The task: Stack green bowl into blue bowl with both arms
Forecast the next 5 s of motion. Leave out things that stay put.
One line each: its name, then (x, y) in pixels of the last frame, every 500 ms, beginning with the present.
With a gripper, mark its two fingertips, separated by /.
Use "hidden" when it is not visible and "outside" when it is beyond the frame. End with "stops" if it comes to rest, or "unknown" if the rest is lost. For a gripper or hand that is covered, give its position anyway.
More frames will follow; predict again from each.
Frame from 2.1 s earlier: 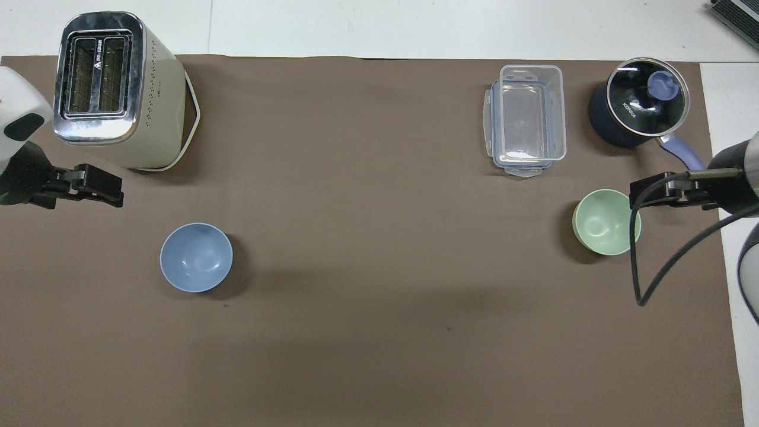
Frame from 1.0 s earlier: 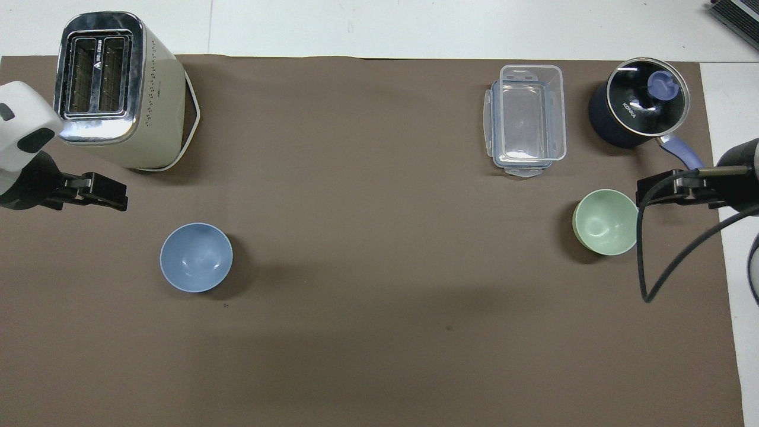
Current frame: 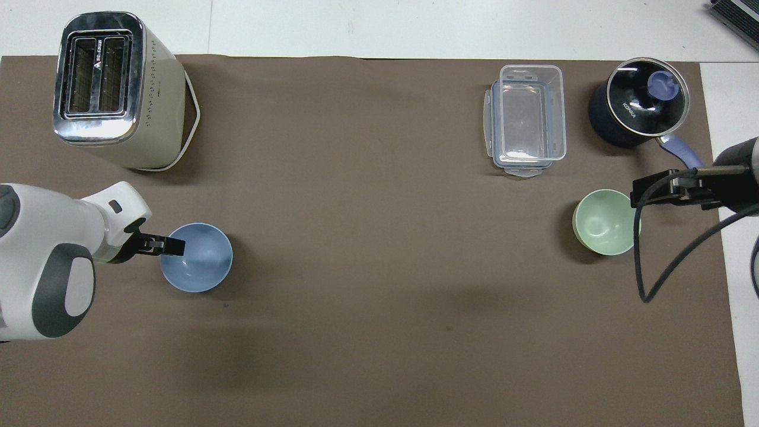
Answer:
blue bowl: (196, 257) (197, 257) (206, 252) (207, 238) (244, 234) (348, 252) (385, 278) stops
robot's left gripper: (179, 251)/(135, 247) (191, 257)/(157, 255) (184, 253)/(180, 253) (183, 237)/(179, 238) (243, 238)/(239, 238) (323, 251)/(319, 251) (371, 267)/(353, 268) (313, 218)/(271, 226) (218, 195)/(169, 199) (144, 194)/(82, 193) (126, 194)/(63, 196)
robot's right gripper: (699, 202)/(632, 200) (700, 202)/(633, 200) (701, 202)/(634, 200) (706, 201)/(639, 199) (714, 190)/(650, 187) (697, 203)/(644, 203) (664, 209)/(620, 210) (652, 217)/(611, 216) (644, 217)/(616, 217) (634, 218)/(632, 218) (654, 237)/(652, 238)

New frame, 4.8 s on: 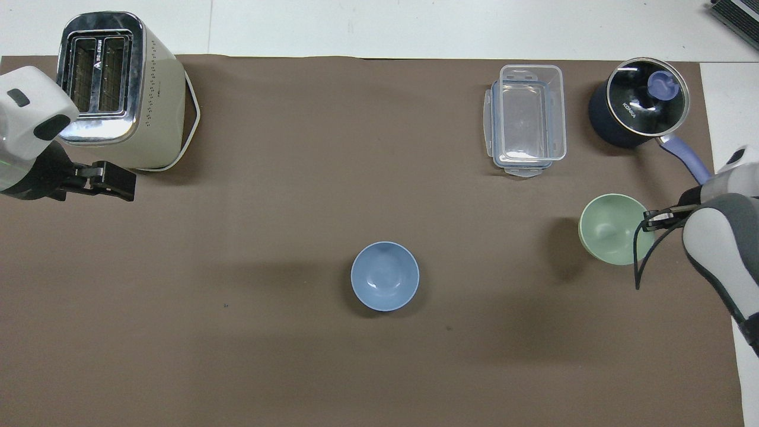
green bowl: (617, 229) (607, 245) (503, 242) (414, 260) (392, 271) stops
robot's right gripper: (649, 229)/(647, 229) (635, 239)/(633, 240) (517, 239)/(515, 239) (442, 256)/(440, 256) (425, 270)/(423, 270) (421, 271)/(419, 272) (422, 268)/(411, 271) (454, 246)/(409, 254) (543, 211)/(491, 210) (645, 180)/(580, 177) (676, 184)/(606, 180)

